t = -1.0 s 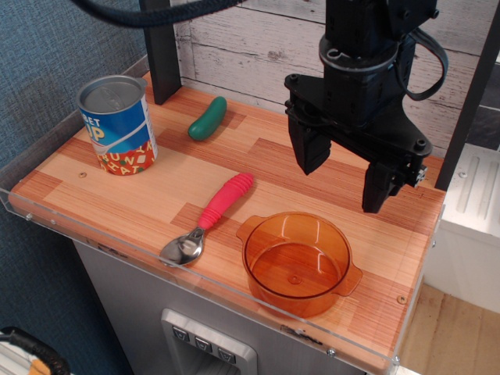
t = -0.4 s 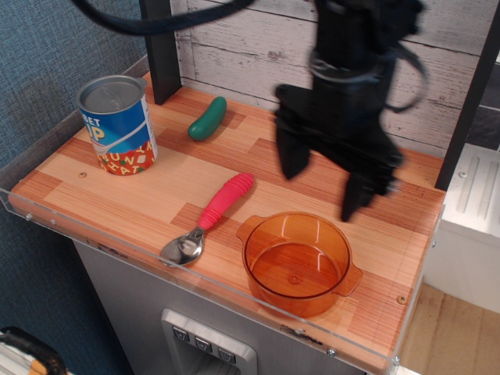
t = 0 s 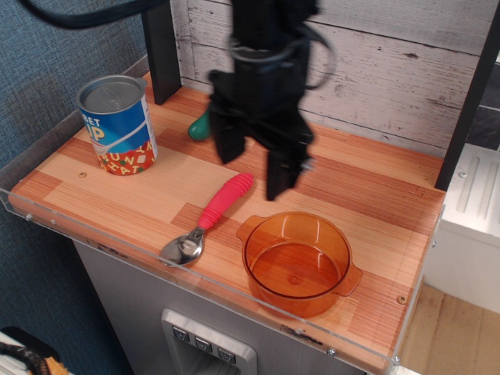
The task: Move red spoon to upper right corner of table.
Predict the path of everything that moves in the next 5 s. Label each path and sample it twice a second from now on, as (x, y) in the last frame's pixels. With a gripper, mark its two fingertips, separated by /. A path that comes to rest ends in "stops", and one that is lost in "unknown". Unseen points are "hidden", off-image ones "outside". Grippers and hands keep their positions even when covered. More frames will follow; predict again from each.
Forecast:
red-handled spoon: (208, 220) (208, 220) (208, 220) (208, 219) (209, 217) (194, 215) (177, 201) (182, 172) (210, 137) (281, 135) (348, 142)
black robot gripper: (227, 162)/(273, 198) (205, 162)/(250, 189) (205, 185)/(248, 210) (209, 200)/(245, 221) (218, 203)/(236, 215) (205, 197)/(224, 210) (180, 172)/(202, 183) (173, 141)/(200, 148) (193, 110)/(225, 112) (254, 118)/(282, 112) (319, 134)/(340, 120)

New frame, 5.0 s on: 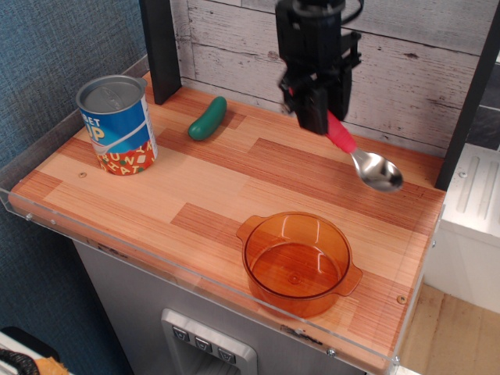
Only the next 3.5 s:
red-handled spoon: (348, 142) (361, 166) (364, 179) (366, 185) stops
black robot gripper: (319, 134)/(340, 120) (335, 159)/(354, 147) (334, 174)/(352, 162) (334, 186)/(360, 168) (326, 193)/(366, 169) (286, 166)/(337, 155) (246, 140)/(308, 141) (229, 120)/(279, 130)

